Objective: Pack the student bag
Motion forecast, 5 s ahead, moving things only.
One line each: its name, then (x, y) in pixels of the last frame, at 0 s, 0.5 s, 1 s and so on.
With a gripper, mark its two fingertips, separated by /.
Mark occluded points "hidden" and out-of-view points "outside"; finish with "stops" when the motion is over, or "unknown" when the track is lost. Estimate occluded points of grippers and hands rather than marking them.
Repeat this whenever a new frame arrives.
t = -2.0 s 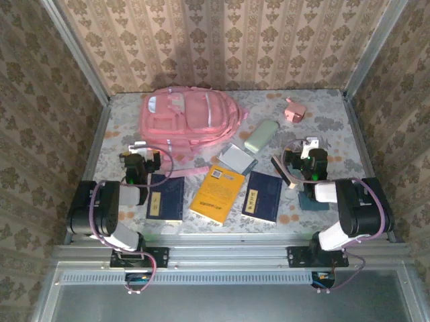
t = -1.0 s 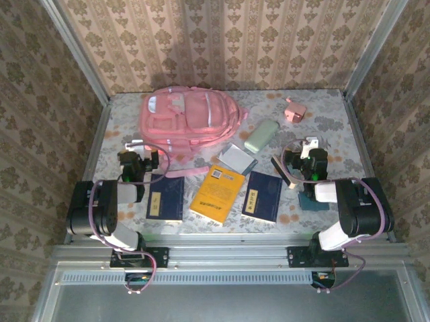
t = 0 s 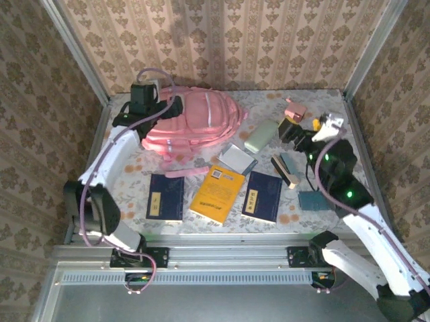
pink backpack: (190, 119) (190, 119) (190, 119) (190, 118) (195, 122) (207, 132) (213, 139) (197, 138) (181, 137) (186, 141) (195, 145)
robot's left gripper: (154, 107)/(178, 104) (194, 110)/(209, 106) (210, 110)/(218, 107) (215, 108)/(215, 107) (195, 90)/(195, 90) (206, 106)/(206, 106) (230, 120)/(230, 121) (218, 98)/(225, 106) (139, 98)/(156, 94) (158, 123)/(176, 117) (155, 131)/(173, 123)
robot's right gripper: (286, 118)/(312, 121) (263, 127)/(284, 132) (258, 139)/(270, 141) (253, 140)/(266, 143) (257, 135)/(270, 138) (250, 122)/(267, 128) (254, 141)/(263, 147) (220, 169)/(226, 171) (162, 186)/(178, 183) (188, 197)/(206, 190) (201, 188)/(211, 187)

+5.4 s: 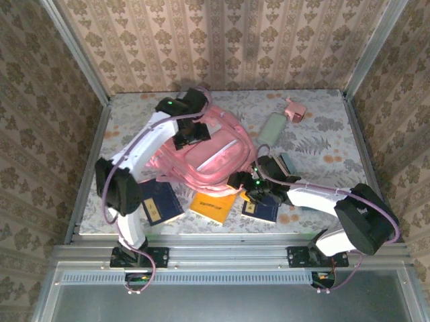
pink backpack: (203, 149) (202, 149) (197, 146) (186, 135) (204, 148) (200, 147) (204, 148) (202, 151) (202, 151) (196, 151) (217, 134)
robot's left gripper: (185, 146)/(203, 141) (211, 150)/(226, 147) (223, 152)/(225, 152) (197, 119)/(197, 119) (219, 128)/(219, 128) (212, 134)/(213, 134) (202, 147)/(202, 147) (206, 155)/(206, 155) (206, 155)/(206, 156) (203, 138)/(207, 149) (183, 120)/(195, 127)
robot's right gripper: (228, 185)/(240, 195) (227, 182)/(237, 191) (216, 180)/(226, 188) (223, 171)/(237, 176) (258, 149)/(269, 153) (214, 175)/(221, 176) (220, 166)/(233, 163) (227, 139)/(240, 142) (215, 147)/(225, 151) (213, 145)/(213, 145) (222, 122)/(223, 123)

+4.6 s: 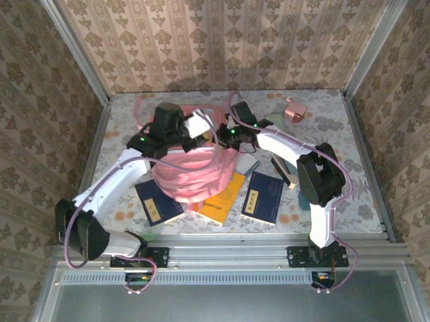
pink backpack: (195, 151) (222, 129) (228, 135) (219, 133) (211, 131) (211, 132) (211, 132) (211, 132) (209, 131) (189, 115) (192, 122)
yellow book: (217, 195) (217, 195) (217, 195) (217, 195) (217, 195) (217, 195) (217, 195) (217, 195) (216, 194) (208, 196) (209, 197)
small grey and white notepad: (241, 161) (241, 161) (241, 161) (240, 160) (239, 159) (239, 159) (239, 159) (239, 159) (236, 159) (225, 162) (227, 163)
robot's left gripper: (200, 125)/(206, 137) (184, 125)/(197, 131) (203, 174)/(214, 178) (172, 171)/(184, 169) (180, 156)/(190, 157) (179, 164)/(190, 165) (167, 169)/(178, 168) (165, 171)/(175, 170) (177, 165)/(188, 167) (187, 161)/(197, 163) (182, 156)/(193, 159)
robot's right gripper: (212, 142)/(213, 143) (227, 120)/(228, 120) (227, 134)/(228, 135) (216, 137)/(222, 143) (220, 138)/(236, 142) (227, 141)/(239, 141) (198, 140)/(206, 138) (187, 149)/(193, 147) (188, 141)/(188, 141) (186, 95)/(187, 95) (190, 99)/(190, 100)

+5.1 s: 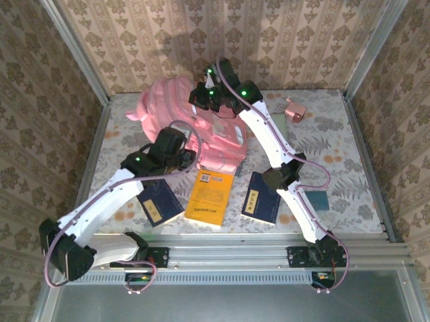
pink backpack: (192, 123) (196, 126) (197, 126) (197, 125) (197, 125) (199, 128) (201, 135) (200, 138) (197, 137) (199, 135) (203, 133)
small grey and white notepad: (227, 163) (232, 164) (232, 164) (232, 164) (232, 164) (232, 165) (234, 166) hidden (236, 167) stops
robot's left gripper: (180, 153)/(191, 156) (188, 162)/(197, 165) (193, 166)/(202, 168) (193, 167)/(200, 169) (194, 166)/(194, 166) (183, 162)/(184, 162) (165, 158)/(165, 158) (171, 167)/(171, 167) (181, 175)/(182, 175) (189, 172)/(189, 172) (193, 164)/(194, 164)
robot's right gripper: (190, 101)/(191, 101) (192, 103)/(192, 104) (192, 103)/(193, 103) (192, 103)/(192, 104) (191, 104)/(192, 104) (195, 109)/(195, 109) (193, 114)/(193, 114) (182, 121)/(183, 121) (162, 135)/(182, 130) (209, 109)/(232, 107) (227, 114)/(252, 107)

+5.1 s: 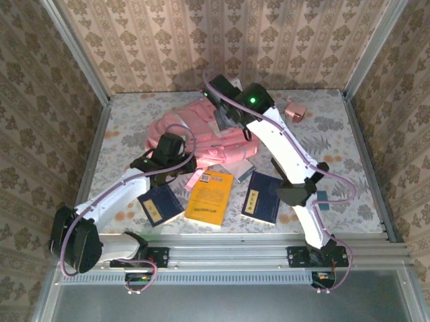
pink backpack: (204, 133) (207, 131) (210, 130) (210, 128) (210, 123) (208, 121) (208, 121) (208, 122) (208, 122) stops
robot's left gripper: (194, 163)/(194, 163) (197, 164)/(197, 164) (206, 164)/(206, 164) (206, 160)/(207, 160) (187, 152)/(188, 152) (188, 162)/(190, 162) (202, 147)/(212, 149) (205, 147)/(213, 149) (207, 149)/(208, 149) (205, 153)/(206, 153) (204, 153)/(208, 153)
robot's right gripper: (228, 119)/(254, 110) (248, 158)/(274, 158) (224, 150)/(232, 166) (212, 146)/(212, 146) (220, 136)/(220, 137) (223, 130)/(224, 131) (220, 132)/(221, 133) (220, 131)/(220, 131) (220, 132)/(220, 133) (218, 135)/(218, 135) (216, 136)/(217, 136)

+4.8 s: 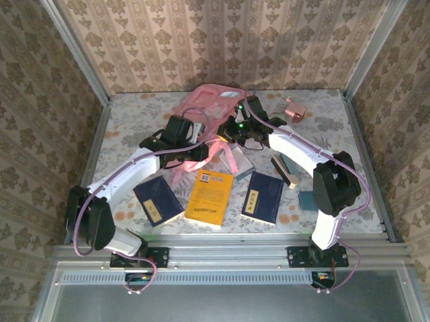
pink backpack: (206, 124) (206, 125) (205, 125) (205, 125) (204, 125) (204, 125) (203, 126) (206, 125) (185, 128) (192, 128) (192, 128)
robot's left gripper: (205, 153)/(207, 153) (205, 153)/(207, 153) (203, 152)/(207, 152) (204, 152)/(205, 152) (201, 151)/(205, 151) (201, 150)/(203, 149) (198, 152)/(198, 152) (182, 159)/(182, 158) (167, 164)/(168, 164) (196, 152)/(197, 151) (197, 151)/(198, 151)
robot's right gripper: (216, 136)/(217, 136) (216, 136)/(216, 136) (215, 136)/(216, 137) (215, 136)/(215, 137) (213, 136)/(214, 137) (213, 136)/(214, 137) (214, 138)/(215, 138) (220, 131)/(221, 131) (210, 116)/(220, 123) (228, 131)/(237, 137) (207, 139)/(216, 148)

